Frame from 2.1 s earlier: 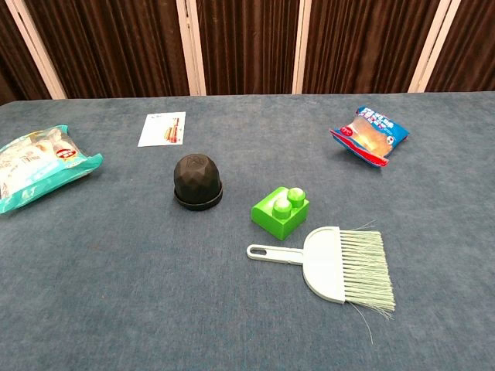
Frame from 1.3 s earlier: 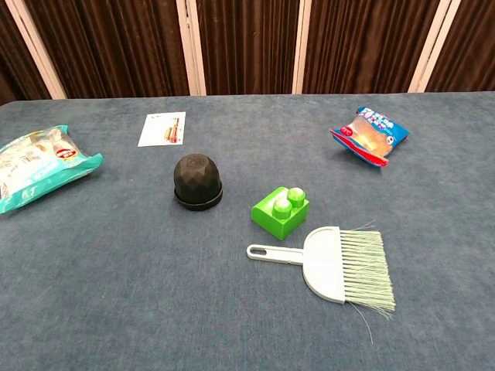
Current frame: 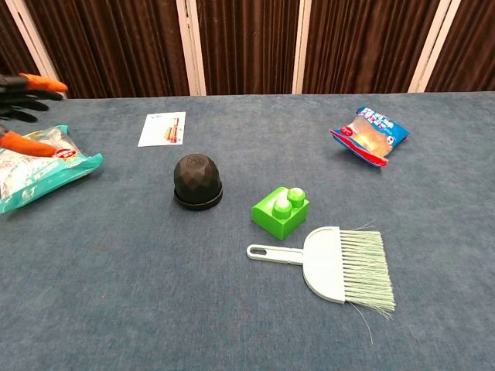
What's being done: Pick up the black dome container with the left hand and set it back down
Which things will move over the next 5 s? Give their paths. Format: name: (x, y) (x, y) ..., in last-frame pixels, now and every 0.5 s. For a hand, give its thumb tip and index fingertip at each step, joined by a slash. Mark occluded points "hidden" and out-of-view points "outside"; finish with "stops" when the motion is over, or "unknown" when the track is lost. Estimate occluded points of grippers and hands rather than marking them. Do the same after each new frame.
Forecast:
black faceted dome lid: (197, 179) (197, 179) (197, 179) (197, 179) (197, 179) (201, 182) (202, 185) (198, 174) (172, 117) (112, 88) hidden
black round dice tray: (198, 193) (198, 193) (198, 193) (198, 193) (198, 193) (203, 195) (203, 198) (200, 187) (177, 132) (121, 105) hidden
left robot hand with orange fingertips: (55, 151)/(67, 88) (128, 185)/(128, 128) (166, 198)/(165, 137) (187, 206)/(184, 143) (203, 216)/(199, 153) (213, 215)/(206, 152) (214, 213)/(209, 154) (211, 201)/(205, 143) (188, 147)/(183, 86) (130, 119)/(135, 63) outside

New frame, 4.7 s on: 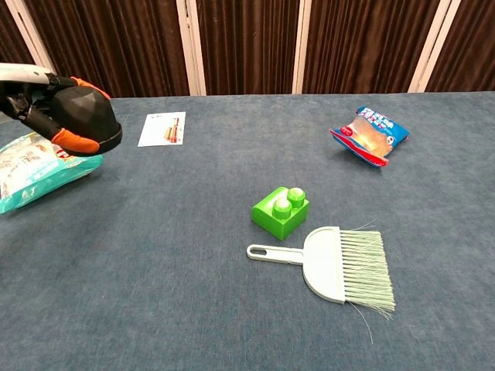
black faceted dome lid: (84, 119) hidden hidden (62, 12) (82, 91) (100, 149) (114, 169) (122, 181) (123, 183) (119, 168) (137, 154)
black round dice tray: (92, 134) hidden hidden (80, 12) (92, 106) (107, 163) (118, 182) (127, 193) (131, 200) stops
left robot hand with orange fingertips: (98, 148)/(110, 98) outside outside (73, 26)/(77, 0) (97, 118)/(106, 68) (115, 175)/(118, 125) (128, 195)/(128, 145) (134, 204)/(137, 155) (131, 200)/(138, 156) (127, 183)/(131, 139) (146, 166)/(150, 129)

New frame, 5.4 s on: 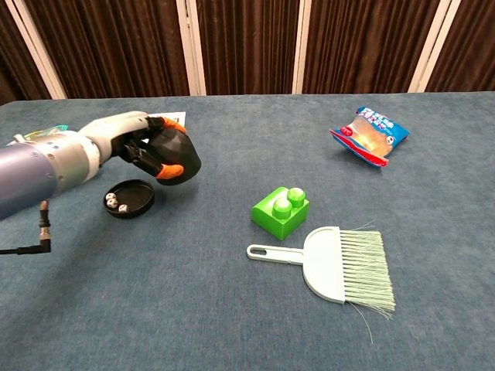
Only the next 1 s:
black faceted dome lid: (174, 157) (191, 181) (193, 185)
left robot hand with orange fingertips: (183, 170)/(185, 131) (196, 202)/(197, 149) (190, 188)/(193, 123)

